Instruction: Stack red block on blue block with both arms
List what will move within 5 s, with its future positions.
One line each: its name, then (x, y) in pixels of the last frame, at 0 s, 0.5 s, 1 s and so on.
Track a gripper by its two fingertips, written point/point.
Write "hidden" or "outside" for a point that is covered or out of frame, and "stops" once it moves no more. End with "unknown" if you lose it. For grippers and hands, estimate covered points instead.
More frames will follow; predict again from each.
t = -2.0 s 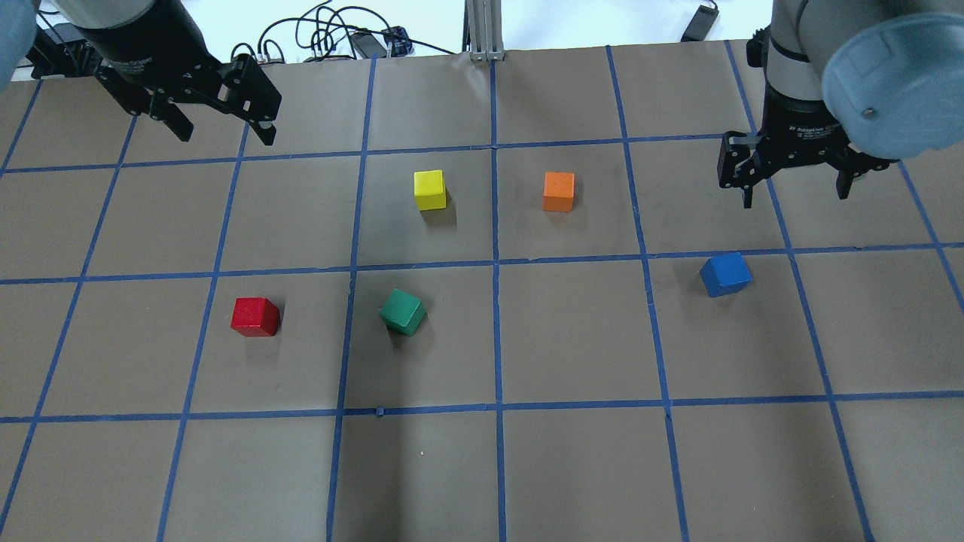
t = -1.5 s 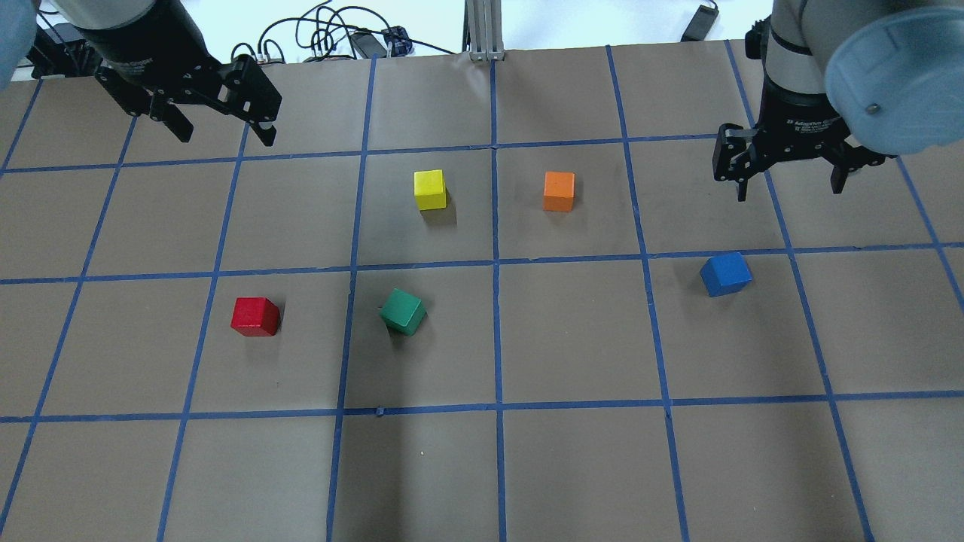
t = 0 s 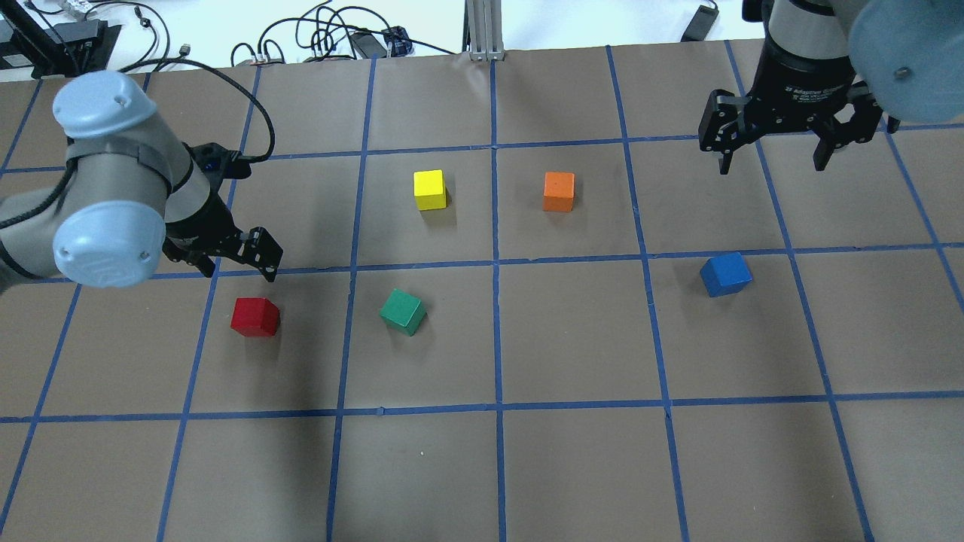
red block: (255, 316) (255, 316) (255, 312) (258, 275) (364, 256) (458, 242) (485, 250) stops
robot's left gripper: (213, 271)/(270, 274) (219, 305)/(271, 308) (231, 309)/(270, 311) (244, 267)/(274, 269) (355, 217)/(388, 214) (442, 235)/(474, 232) (470, 245)/(499, 242) (454, 229)/(505, 224) (352, 180)/(409, 178) (250, 158)/(314, 163) (210, 156)/(283, 162)
robot's right gripper: (725, 169)/(812, 165) (718, 172)/(803, 170) (685, 172)/(766, 177) (667, 172)/(746, 179) (685, 168)/(769, 175) (673, 186)/(755, 195) (655, 164)/(729, 173) (654, 163)/(727, 171) (656, 172)/(729, 181) (659, 177)/(733, 186) (658, 193)/(732, 202)

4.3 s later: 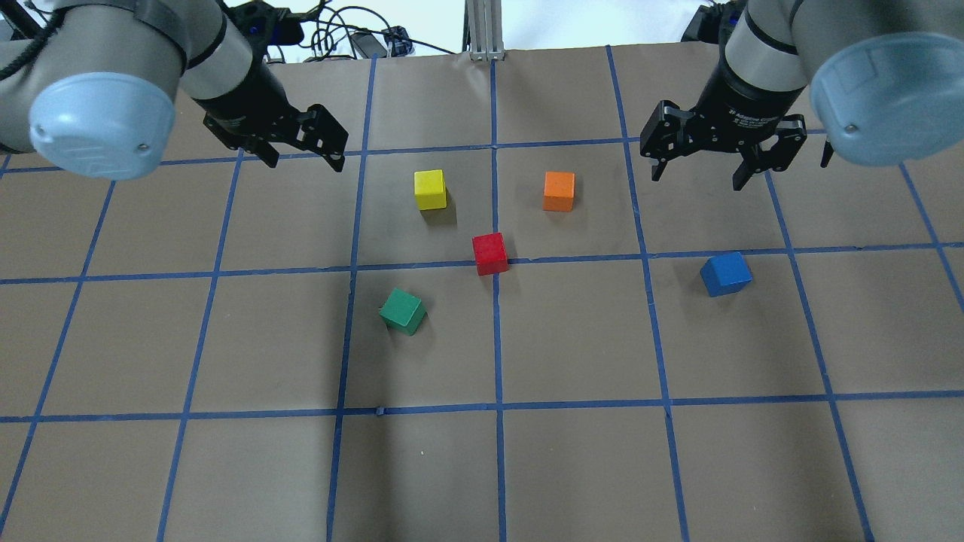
robot's left gripper: (280, 162)/(340, 165) (219, 154)/(290, 160) (205, 157)/(280, 163) stops
robot's right gripper: (657, 176)/(732, 185) (662, 182)/(736, 191) (656, 219)/(728, 228) (656, 239)/(728, 248) (650, 239)/(723, 247) (619, 249)/(688, 254) (535, 236)/(598, 238) (501, 233)/(559, 235) (473, 234)/(527, 236) (471, 242)/(524, 244) (468, 246)/(519, 248)

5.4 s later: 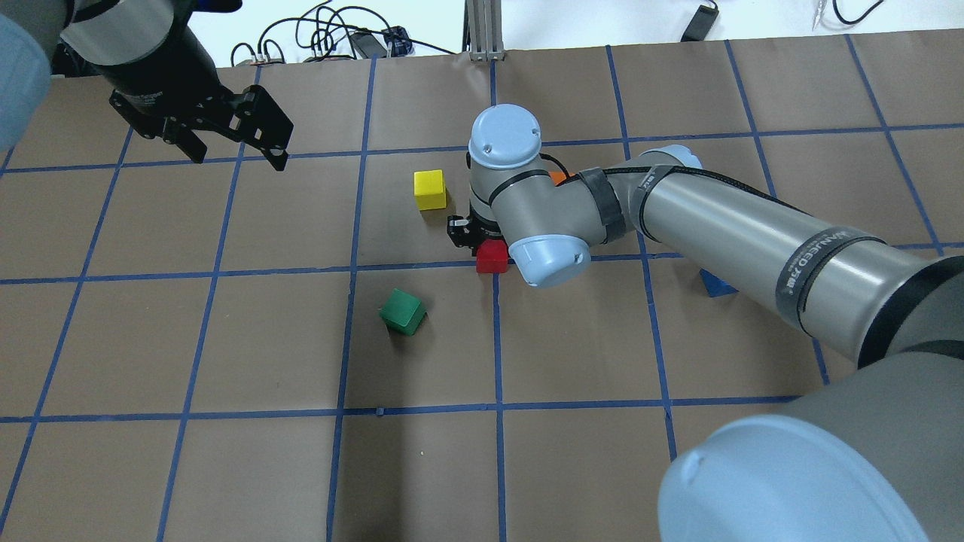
red block: (491, 254) (515, 232) (605, 212) (695, 198) (729, 193) (734, 217) (738, 233) (740, 245) (741, 255) stops
robot's right gripper: (478, 250)/(508, 251) (494, 228)/(526, 230) (586, 208)/(622, 211) (681, 199)/(719, 199) (716, 187)/(751, 182) (722, 214)/(756, 210) (718, 232)/(751, 228) (720, 243)/(752, 238) (724, 253)/(756, 249) stops

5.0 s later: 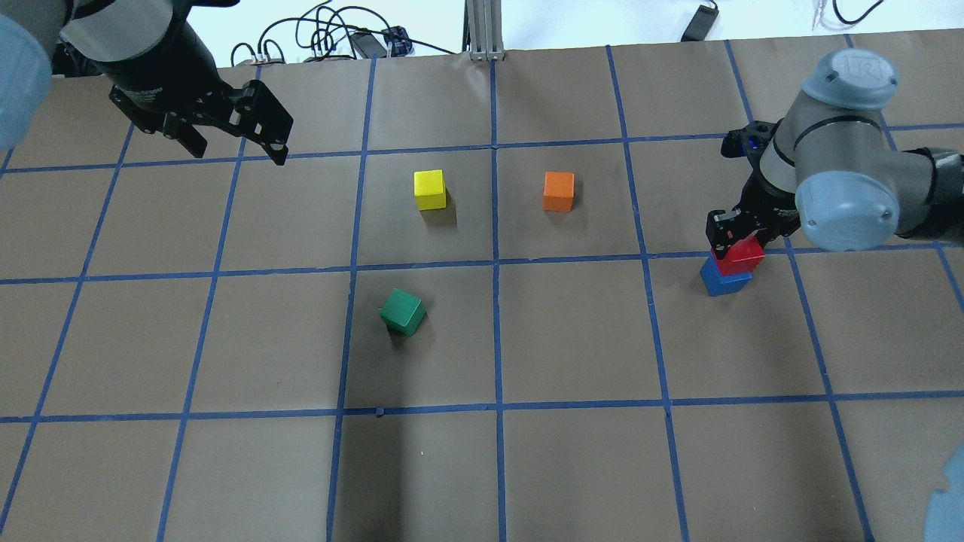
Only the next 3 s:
robot's right gripper: (720, 253)/(752, 248) (714, 259)/(759, 252) (719, 244)/(776, 235) (743, 189)/(809, 180) (702, 181)/(777, 172) (668, 187)/(746, 180) (648, 197)/(726, 188)

